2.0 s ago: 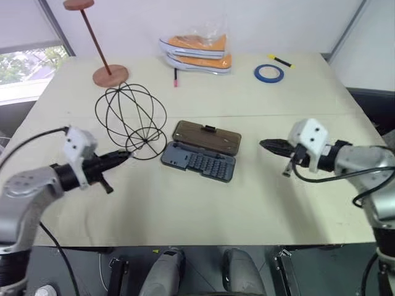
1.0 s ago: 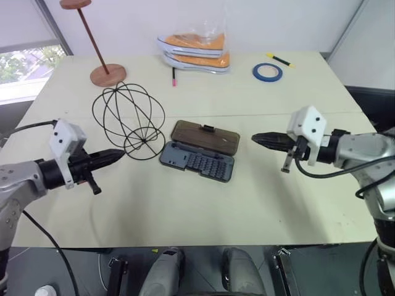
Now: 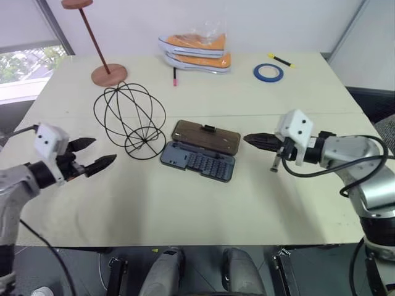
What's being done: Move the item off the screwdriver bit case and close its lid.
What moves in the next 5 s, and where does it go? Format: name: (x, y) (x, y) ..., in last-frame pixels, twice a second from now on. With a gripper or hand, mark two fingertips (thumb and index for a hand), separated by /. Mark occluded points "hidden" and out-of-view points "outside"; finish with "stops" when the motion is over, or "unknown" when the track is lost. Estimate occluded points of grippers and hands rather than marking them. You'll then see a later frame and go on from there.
black wire hat stand: (129, 120) (129, 120) (133, 117) (79, 102) (30, 116) stops
left gripper: (96, 139)/(117, 155) (111, 128)/(131, 143) (119, 123)/(121, 125) (62, 113)/(65, 113) (25, 130)/(28, 130) (23, 130)/(27, 130) (7, 158)/(53, 147) (54, 136)/(104, 136) (124, 129)/(155, 138) (147, 126)/(168, 140) (159, 120)/(178, 136)
right gripper: (244, 137)/(244, 139) (244, 136)/(244, 138) (244, 135)/(244, 137) (238, 137)/(238, 139) (235, 138)/(235, 140) (233, 138)/(233, 140) (233, 138)/(233, 140) (234, 128)/(233, 129) (244, 118)/(242, 121) (243, 119)/(236, 125) (239, 105)/(222, 119)

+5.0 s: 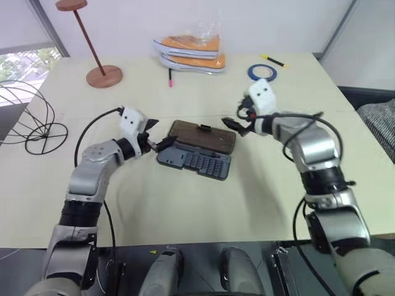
screwdriver bit case: (199, 150) (196, 150) (193, 150) (185, 143) (181, 151) (175, 169) (174, 178) (177, 178) stops
left gripper: (159, 120)/(178, 136) (150, 119)/(170, 134) (148, 121)/(169, 136) (141, 119)/(162, 134) (139, 115)/(160, 130) (138, 112)/(159, 127) (138, 112)/(159, 127) (138, 113)/(159, 128) (142, 120)/(162, 137) (156, 156)/(167, 176) (156, 189)/(157, 191)
right gripper: (239, 105)/(222, 119) (226, 120)/(217, 139) (221, 120)/(212, 141) (219, 127)/(215, 136) (214, 132)/(213, 135) (198, 135)/(198, 137) (193, 142)/(193, 144) (197, 143)/(197, 145) (200, 137)/(201, 155) (200, 131)/(201, 156) (198, 131)/(198, 156)

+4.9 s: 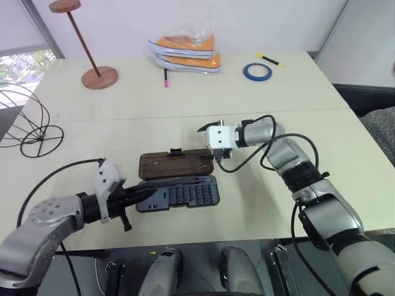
screwdriver bit case: (177, 181) (177, 181) (177, 181) (177, 181) (177, 181) (173, 177) (170, 172) (171, 170) (172, 174) stops
left gripper: (156, 187)/(157, 190) (157, 193)/(157, 196) (158, 195)/(158, 197) (158, 195)/(159, 197) (158, 195)/(159, 197) (157, 194)/(158, 196) (158, 192)/(159, 195) (159, 189)/(160, 192) (167, 166)/(168, 168) (134, 110)/(135, 112) (144, 145)/(144, 147)
right gripper: (197, 131)/(197, 156) (198, 131)/(198, 156) (197, 137)/(195, 159) (195, 141)/(189, 158) (197, 142)/(190, 158) (196, 147)/(194, 152) (194, 143)/(193, 145) stops
human hand: outside outside outside outside outside (389, 99)/(378, 101) (385, 95)/(372, 97) (380, 94)/(364, 96) (382, 109)/(359, 100) (391, 109)/(360, 102) (380, 109)/(354, 101)

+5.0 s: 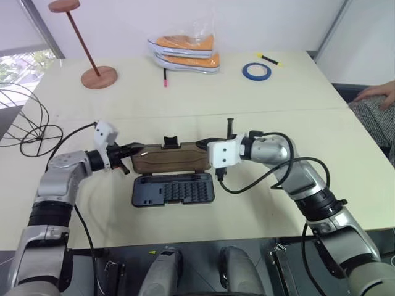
screwdriver bit case: (173, 174) (175, 175) (174, 182) (176, 189) (176, 190) (175, 190) (175, 190) stops
left gripper: (144, 145)/(144, 147) (148, 147)/(149, 149) (149, 157)/(150, 159) (141, 168)/(141, 170) (152, 167)/(152, 169) (169, 163)/(169, 165) (186, 158)/(185, 160) (184, 164)/(183, 166) (181, 170)/(180, 172) stops
right gripper: (196, 142)/(196, 144) (200, 132)/(202, 156) (231, 128)/(231, 155) (237, 134)/(234, 161) (217, 155)/(215, 175) (193, 180)/(192, 191) (169, 204)/(169, 207) (169, 206)/(170, 209) (170, 206)/(170, 209) (172, 206)/(173, 209) (175, 206)/(176, 209)
human hand: (380, 109)/(354, 101) (377, 108)/(355, 100) (385, 108)/(370, 110) (391, 113)/(381, 116) (391, 112)/(382, 115) (391, 110)/(381, 112) (390, 108)/(380, 110) (388, 107)/(377, 110) (385, 106)/(374, 110) stops

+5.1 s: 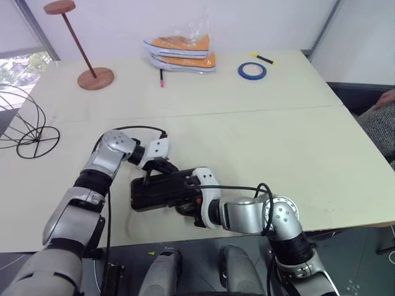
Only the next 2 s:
left gripper: (180, 171)/(179, 173) (180, 172)/(179, 174) (178, 173)/(177, 175) (183, 173)/(182, 175) (187, 163)/(186, 165)
human hand: (385, 105)/(375, 109) (383, 104)/(372, 109) (382, 102)/(370, 107) (387, 107)/(375, 111) (390, 112)/(380, 115)

